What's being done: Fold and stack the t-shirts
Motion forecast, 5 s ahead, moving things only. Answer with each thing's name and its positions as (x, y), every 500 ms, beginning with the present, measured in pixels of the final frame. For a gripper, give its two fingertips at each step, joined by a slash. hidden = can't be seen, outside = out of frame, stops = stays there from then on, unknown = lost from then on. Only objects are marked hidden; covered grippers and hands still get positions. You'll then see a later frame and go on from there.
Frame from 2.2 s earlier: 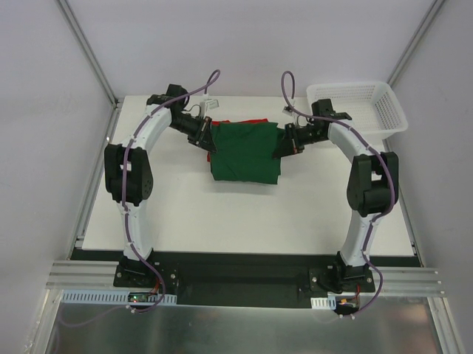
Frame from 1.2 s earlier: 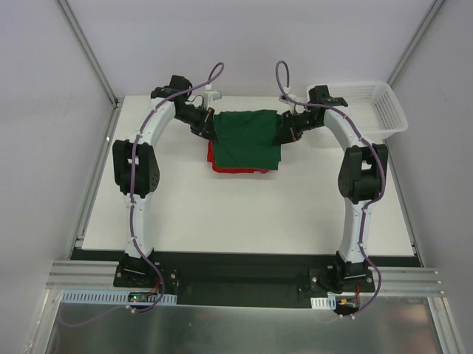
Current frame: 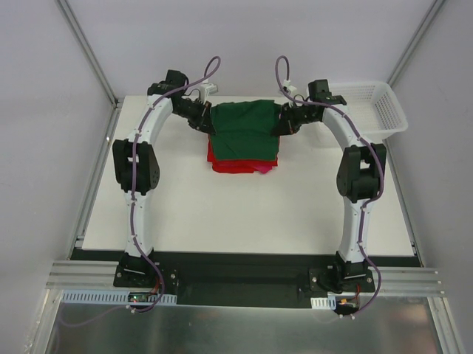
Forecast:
green t-shirt: (245, 131) (245, 134) (244, 135) (242, 136) (242, 137) (242, 137) (242, 137) (242, 137) (244, 142) (248, 149) (260, 159)
red t-shirt: (242, 146) (242, 146) (242, 146) (242, 146) (242, 146) (242, 146) (242, 146) (242, 146) (244, 150) (246, 156) (258, 165)
pink t-shirt: (245, 150) (245, 150) (245, 150) (245, 150) (245, 150) (245, 150) (245, 150) (245, 150) (247, 153) (250, 158) (261, 167)
robot's left gripper: (215, 132)/(215, 132) (215, 135)/(216, 135) (216, 136)/(216, 136) (211, 135)/(214, 137) (200, 133)/(213, 140) (174, 127)/(189, 134) (144, 137)/(163, 144) (143, 147)/(162, 155) stops
robot's right gripper: (272, 134)/(272, 134) (272, 137)/(272, 137) (272, 139)/(272, 139) (270, 142)/(278, 136) (275, 145)/(286, 137) (264, 129)/(275, 114) (252, 139)/(252, 116) (247, 149)/(240, 128) (249, 154)/(241, 134) (257, 166)/(246, 147) (265, 173)/(253, 155)

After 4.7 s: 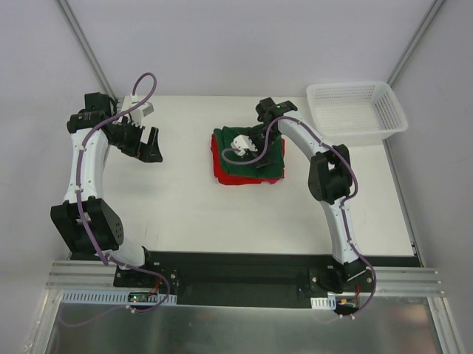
green t-shirt: (250, 152) (270, 165) (291, 178) (328, 197) (350, 202) (358, 203) (366, 208) (378, 213) (383, 215) stops
red t-shirt: (248, 159) (267, 171) (287, 183) (320, 201) (341, 205) (349, 206) (357, 211) (367, 216) stops
pink t-shirt: (251, 161) (271, 174) (291, 187) (322, 206) (342, 209) (350, 210) (358, 215) (367, 220) stops
robot's left gripper: (143, 150)/(162, 158) (143, 147)/(162, 156) (146, 142)/(165, 151) (158, 139)/(175, 149) (158, 139)/(175, 151) (159, 140)/(177, 152) (160, 140)/(177, 152) (161, 143)/(178, 154) stops
robot's right gripper: (260, 169)/(248, 151) (276, 182)/(264, 164) (297, 193)/(285, 175) (336, 216)/(326, 196) (352, 215)/(347, 196) (349, 211)/(356, 199) (348, 211)/(363, 207) (361, 214)/(379, 213) (363, 212)/(382, 214) (360, 211)/(378, 215) (359, 212)/(377, 217)

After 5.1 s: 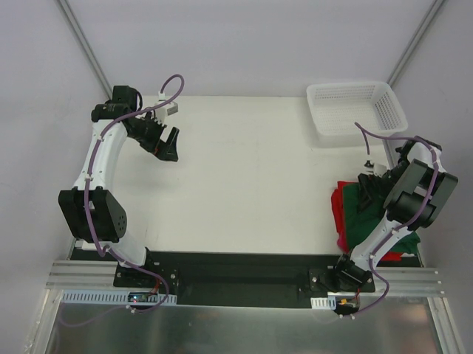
robot's right gripper: (359, 212)/(378, 216) (365, 208)/(384, 213) (367, 208)/(385, 213) (382, 183)/(403, 181) (354, 197)/(370, 191) (356, 198)/(373, 187) (352, 201)/(370, 188) (353, 194)/(370, 179) (348, 187)/(365, 171) (344, 189)/(360, 173) (360, 170)/(381, 153)

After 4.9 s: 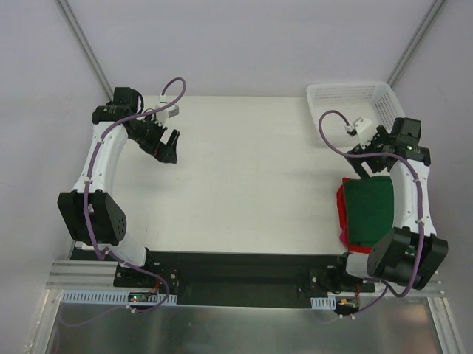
robot's right gripper: (356, 171)/(376, 153) (375, 206)/(399, 198) (381, 225)/(407, 221) (377, 242)/(403, 241) (387, 238)/(416, 238) (384, 239)/(412, 241) (379, 244)/(406, 247) (384, 229)/(415, 228) (382, 207)/(409, 206) (373, 187)/(397, 182) (366, 190)/(389, 185)

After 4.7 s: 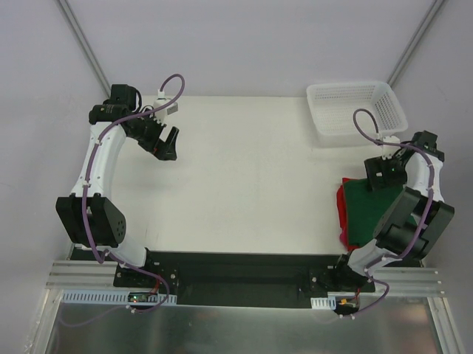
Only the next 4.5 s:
robot's left gripper: (159, 143)/(177, 157) (159, 143)/(176, 157) (157, 142)/(176, 155) (169, 115)/(193, 127) (175, 110)/(199, 125) (176, 113)/(200, 126) (178, 120)/(202, 132) stops
robot's right gripper: (368, 188)/(392, 183) (368, 187)/(391, 181) (355, 155)/(380, 147) (299, 121)/(320, 108) (306, 143)/(329, 129) (299, 147)/(320, 134) (292, 151)/(312, 137) (291, 152)/(311, 138) stops

